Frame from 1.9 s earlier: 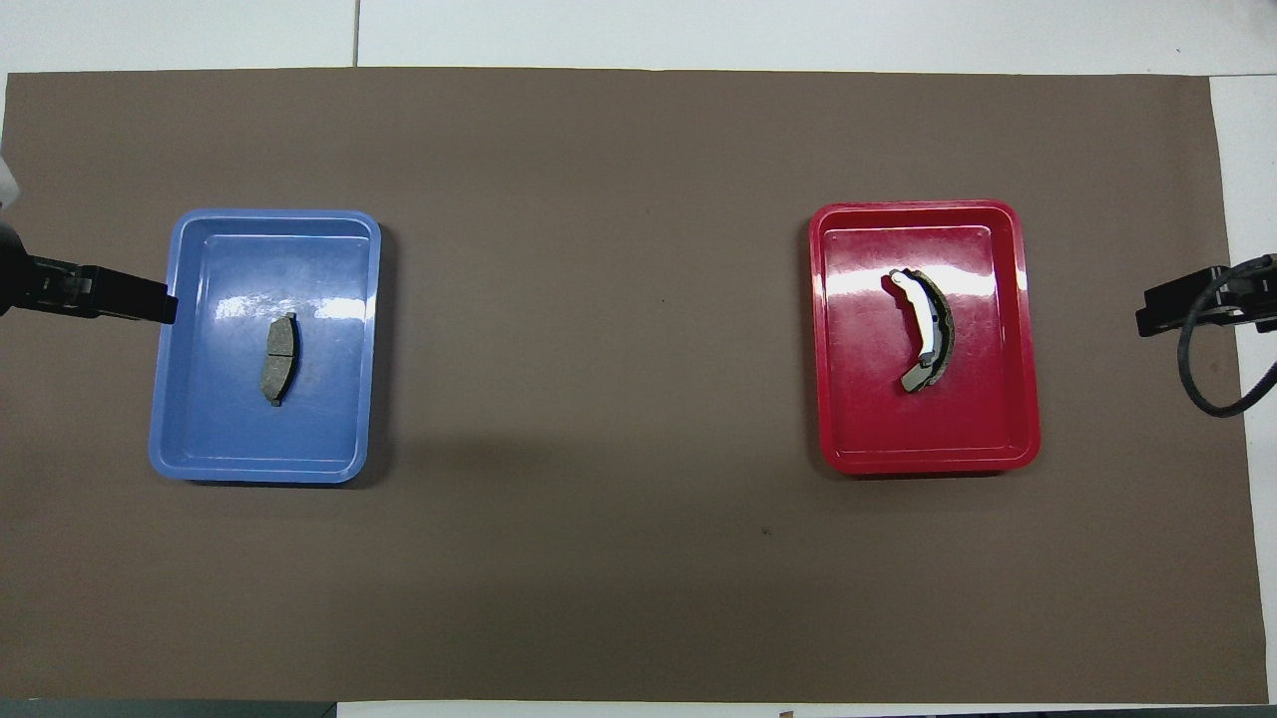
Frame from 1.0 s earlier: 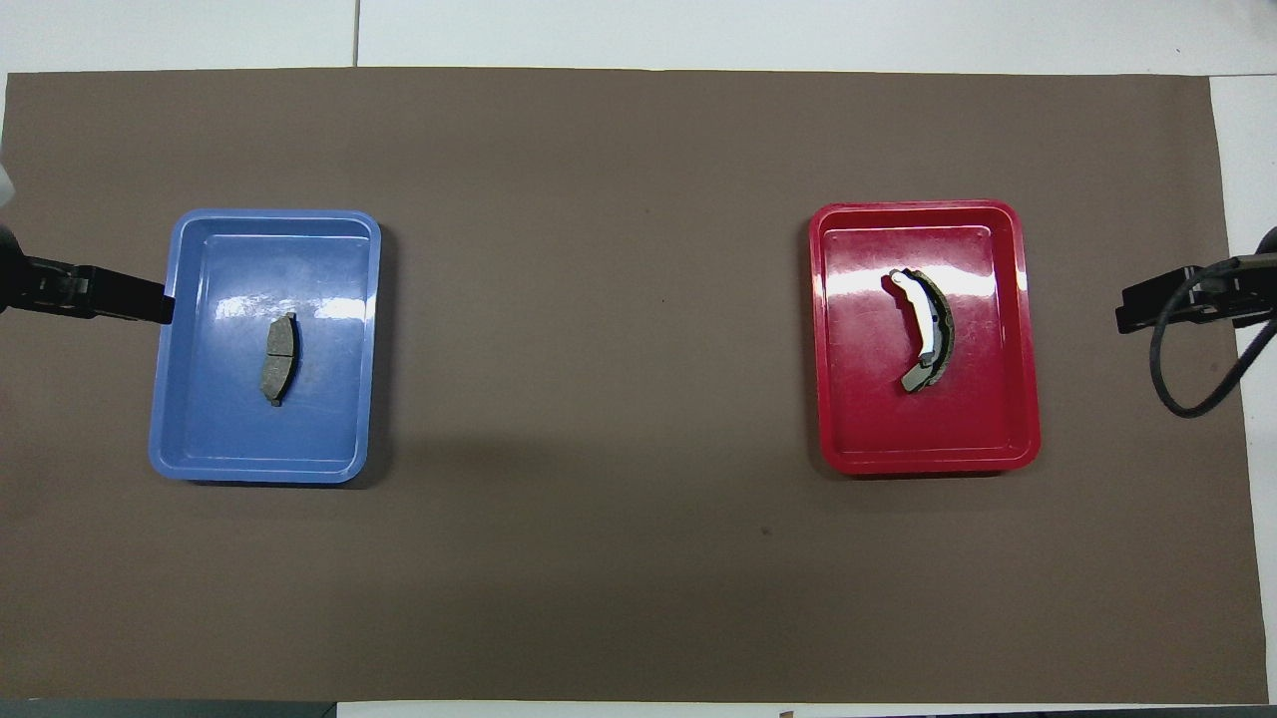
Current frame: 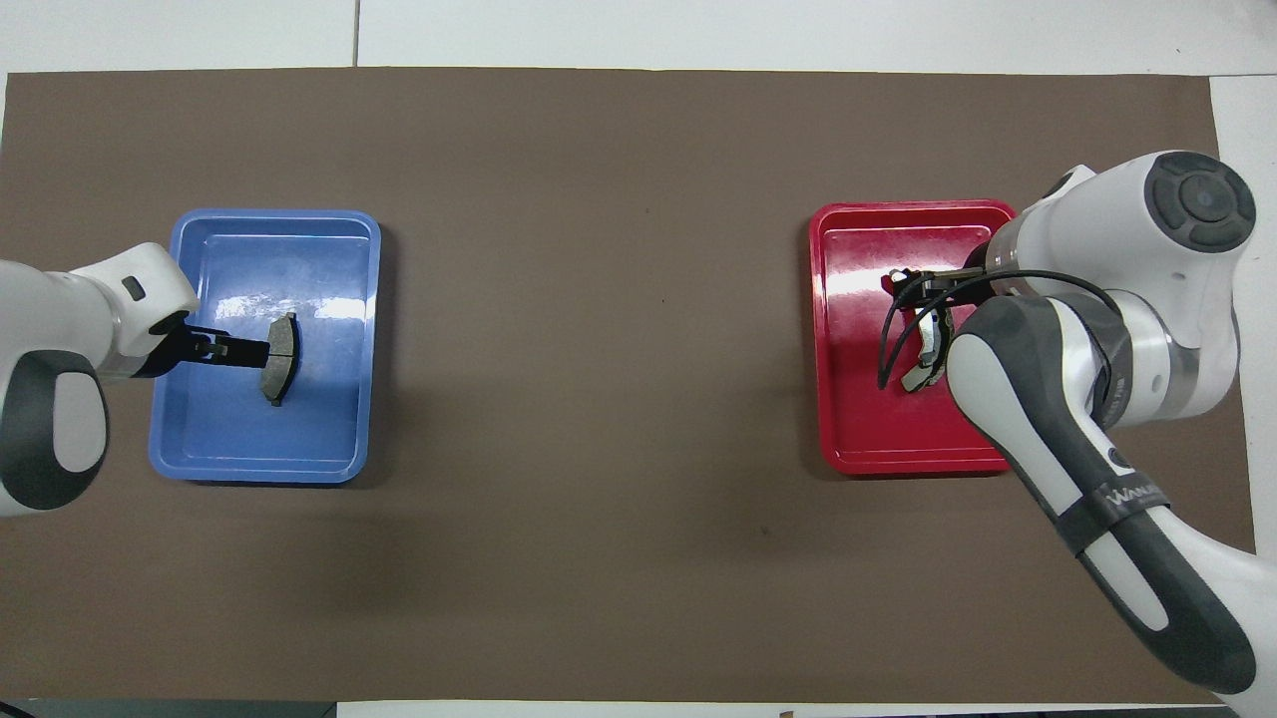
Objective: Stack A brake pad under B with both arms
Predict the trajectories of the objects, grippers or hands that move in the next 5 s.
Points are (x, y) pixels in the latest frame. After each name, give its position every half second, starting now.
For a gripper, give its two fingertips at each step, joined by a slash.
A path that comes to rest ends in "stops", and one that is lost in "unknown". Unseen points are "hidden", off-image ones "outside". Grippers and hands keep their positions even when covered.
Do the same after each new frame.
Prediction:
small grey brake pad: (279, 359) (279, 359) (279, 359) (279, 359) (269, 341) (316, 311) (478, 323) hidden hidden hidden hidden
curved brake shoe: (926, 329) (926, 329) (926, 329) (926, 329) (926, 329) (928, 326) (945, 312) (970, 297) stops
robot's left gripper: (256, 348)/(179, 336) (294, 365)/(224, 354) (307, 367)/(243, 357) (291, 360)/(261, 356) (279, 352)/(249, 347) (319, 298)/(286, 297) (506, 317)/(472, 317) (608, 353)/(576, 352) (650, 379)/(620, 378) (662, 387)/(633, 387) (662, 379)/(615, 379)
robot's right gripper: (980, 299)/(904, 303) (960, 318)/(890, 320) (965, 328)/(898, 329) (957, 334)/(904, 338) (951, 338)/(908, 341) (944, 340)/(914, 342) (970, 314)/(938, 317) (994, 309)/(962, 312) stops

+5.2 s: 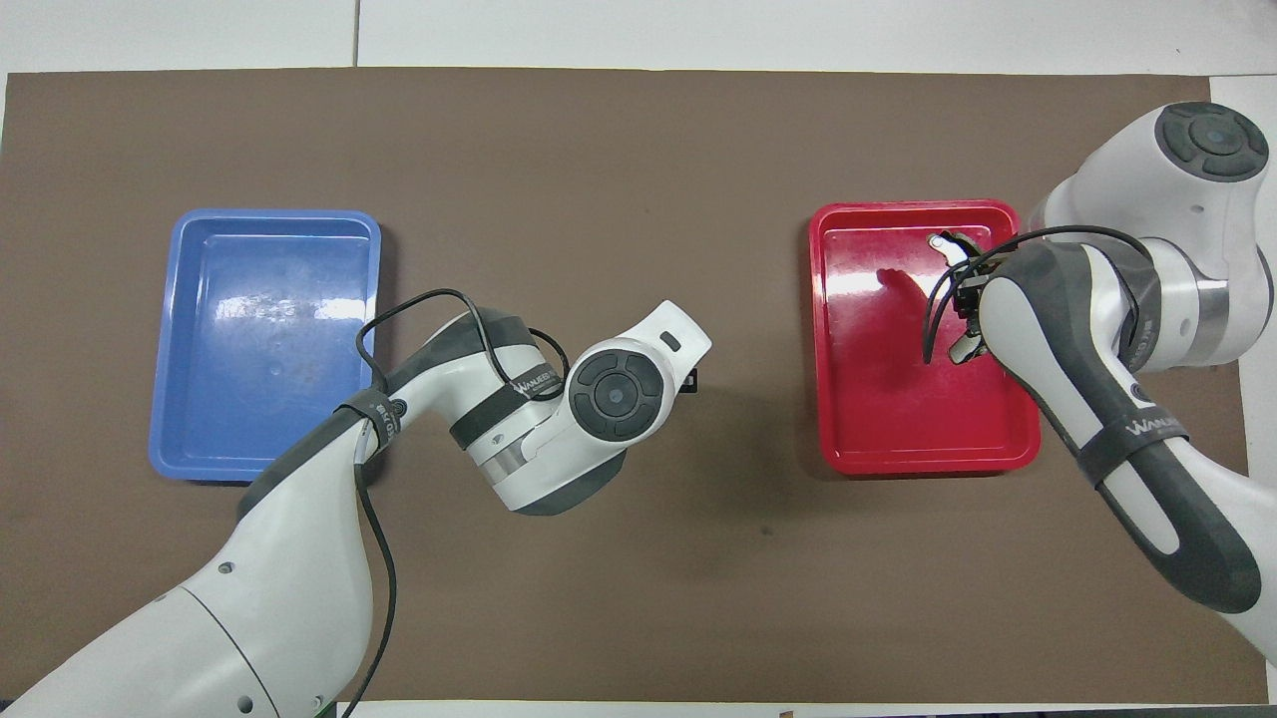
curved brake shoe: (968, 297) (932, 293) (848, 296) (751, 318) (662, 344) (642, 360) (641, 373) stops
robot's left gripper: (661, 371)/(604, 372) (626, 320)/(551, 328) (469, 310)/(376, 309) (251, 302)/(150, 294) (201, 329)/(91, 321) (159, 326)/(47, 323) stops
robot's right gripper: (993, 307)/(960, 310) (973, 300)/(939, 305) (886, 305)/(852, 308) (755, 330)/(722, 330) (689, 353)/(658, 355) (669, 367)/(639, 369) (667, 381)/(637, 383) (668, 386)/(638, 388) (679, 390)/(630, 395) (725, 367)/(650, 372) (952, 317)/(864, 318)

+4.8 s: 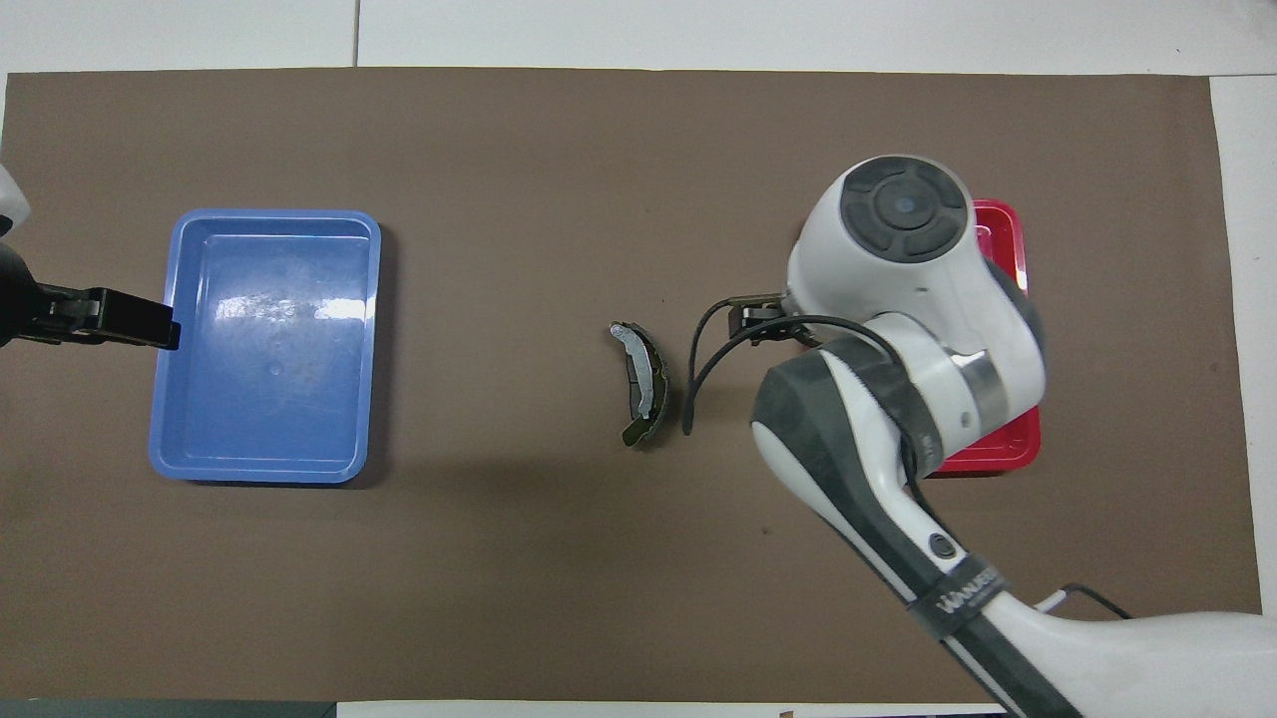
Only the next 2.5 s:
robot's right gripper: (841, 334)/(759, 336) (1053, 326)/(959, 326) (1180, 352)/(1072, 347) (1231, 339)/(1123, 330) (1275, 337)/(1168, 330) outside/(1170, 331)

